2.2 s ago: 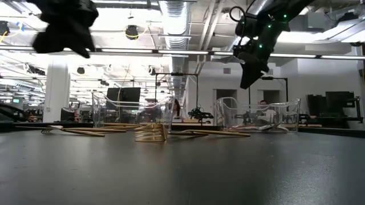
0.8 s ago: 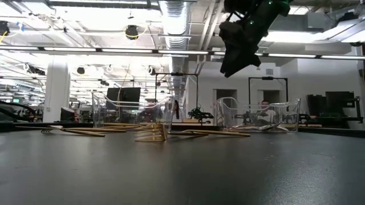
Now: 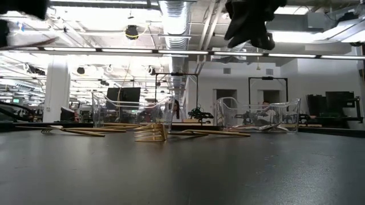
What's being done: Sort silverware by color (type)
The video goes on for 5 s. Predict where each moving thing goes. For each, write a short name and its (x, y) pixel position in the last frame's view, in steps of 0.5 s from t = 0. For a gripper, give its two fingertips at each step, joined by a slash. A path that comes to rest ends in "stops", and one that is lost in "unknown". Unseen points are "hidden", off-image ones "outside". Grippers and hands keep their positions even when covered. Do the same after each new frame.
small silver spoon with orange handle tip: (20, 46) (128, 11) (159, 10) (163, 9) (168, 7) (177, 14) (215, 52) (241, 63) (250, 85) (253, 91) (253, 108)
robot's left gripper: outside (132, 4)/(132, 4) (158, 3)/(158, 3) (163, 1)/(163, 1) outside (166, 4)/(167, 1) (152, 34)/(154, 29) (139, 51)/(143, 49) (139, 55)/(142, 53) (133, 61)/(137, 59) (136, 62)/(140, 60)
robot's right gripper: (224, 38)/(228, 46) outside/(188, 16) outside/(166, 16) (161, 0)/(165, 14) outside/(164, 12) (163, 4)/(163, 5) (220, 57)/(220, 57) (243, 68)/(244, 68) (254, 89)/(253, 89) (254, 94)/(254, 94) (257, 95)/(256, 95)

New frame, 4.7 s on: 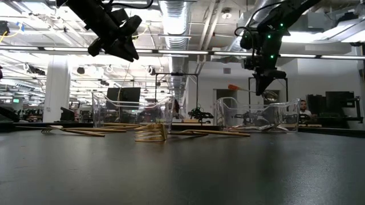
small silver spoon with orange handle tip: (254, 92) (253, 120) (250, 127) stops
robot's left gripper: (133, 61)/(137, 59) (132, 67)/(135, 65) (120, 73)/(123, 71) (118, 72)/(121, 70) (77, 74)/(78, 71) outside outside outside outside outside (16, 94)/(15, 94)
robot's right gripper: (257, 95)/(256, 94) (258, 96)/(257, 95) (223, 74)/(224, 75) (196, 30)/(196, 31) outside outside outside outside outside outside outside

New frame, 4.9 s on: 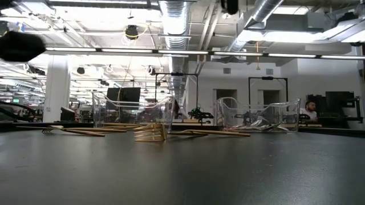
large silver spoon with reddish handle tip: hidden (123, 43) (168, 31) (170, 32) (173, 33) (182, 58) (200, 118) (206, 132) stops
robot's left gripper: outside (130, 43)/(130, 43) (174, 28)/(174, 27) (178, 32)/(178, 32) (179, 32)/(180, 32) (177, 34)/(178, 33) (176, 36)/(180, 33) (170, 43)/(174, 40) (156, 54)/(161, 51) (140, 49)/(144, 46) (134, 53)/(138, 51)
robot's right gripper: outside (199, 5)/(206, 18) (185, 0)/(193, 17) (187, 13)/(190, 19) (189, 16)/(189, 16) (192, 21)/(192, 21) (214, 25)/(214, 25) (250, 45)/(251, 46) (223, 79)/(224, 82) (200, 115)/(203, 118) (193, 128)/(196, 128)

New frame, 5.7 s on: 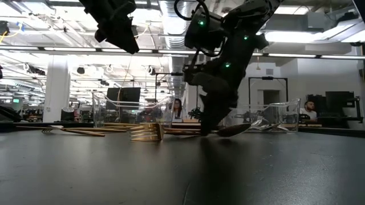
large silver spoon with reddish handle tip: (210, 132) (226, 92) (250, 72) (277, 56) (287, 56) (268, 75) (255, 108) (257, 126) stops
gold knife: (71, 129) (71, 129) (71, 129) (71, 129) (71, 129) (71, 129) (71, 129) (71, 129) (71, 129) (71, 129) (101, 97)
robot's left gripper: (134, 53)/(137, 51) (135, 53)/(139, 52) (140, 50)/(144, 48) (140, 49)/(144, 48) (140, 49)/(144, 47) (137, 52)/(141, 50) (130, 59)/(135, 56) (113, 83)/(117, 81) (95, 121)/(98, 120) (82, 134)/(82, 134) (88, 131)/(88, 131)
robot's right gripper: (202, 135)/(202, 135) (223, 99)/(223, 100) (250, 71)/(250, 71) (283, 61)/(283, 61) (288, 57)/(288, 56) (268, 75)/(268, 75) (255, 98)/(254, 97) (243, 77)/(246, 76) (230, 55)/(234, 59) (229, 46)/(234, 51) (222, 57)/(228, 64)

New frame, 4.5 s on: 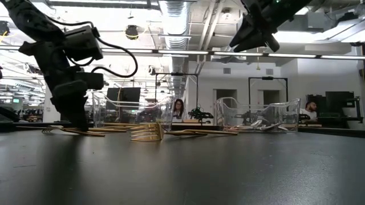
gold knife: (71, 129) (101, 97) (132, 64) (158, 34) (167, 14) (174, 6) (179, 3) (180, 5) (181, 6) (182, 10) (182, 13)
robot's left gripper: (82, 134)/(82, 134) (88, 131)/(88, 131) (128, 90)/(128, 89) (165, 29)/(166, 29) (170, 6)/(170, 5) (184, 2)/(184, 1) outside outside (187, 1)/(187, 0) (187, 5)/(187, 4) (187, 12)/(187, 10)
robot's right gripper: (229, 46)/(234, 51) (222, 57)/(228, 64) (210, 47)/(216, 56) (198, 17)/(205, 34) outside/(200, 6) outside outside outside outside outside outside/(184, 1)

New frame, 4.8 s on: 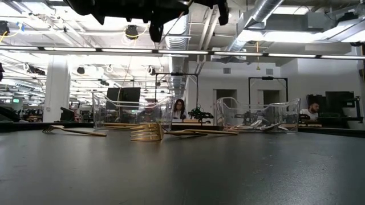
robot's left gripper: (187, 9)/(187, 9) (185, 23)/(186, 16) (184, 28)/(185, 20) (184, 29)/(185, 20) (183, 32)/(184, 24) (182, 36)/(184, 29) (180, 40)/(182, 33) (177, 43)/(179, 35) (141, 50)/(144, 44) (128, 53)/(132, 48) (127, 53)/(131, 49)
robot's right gripper: outside (191, 0)/(192, 2) (215, 8)/(216, 9) (260, 23)/(260, 25) outside outside outside/(337, 16) (207, 41)/(209, 50) (195, 93)/(195, 94) (209, 123)/(207, 122) (214, 140)/(211, 138)

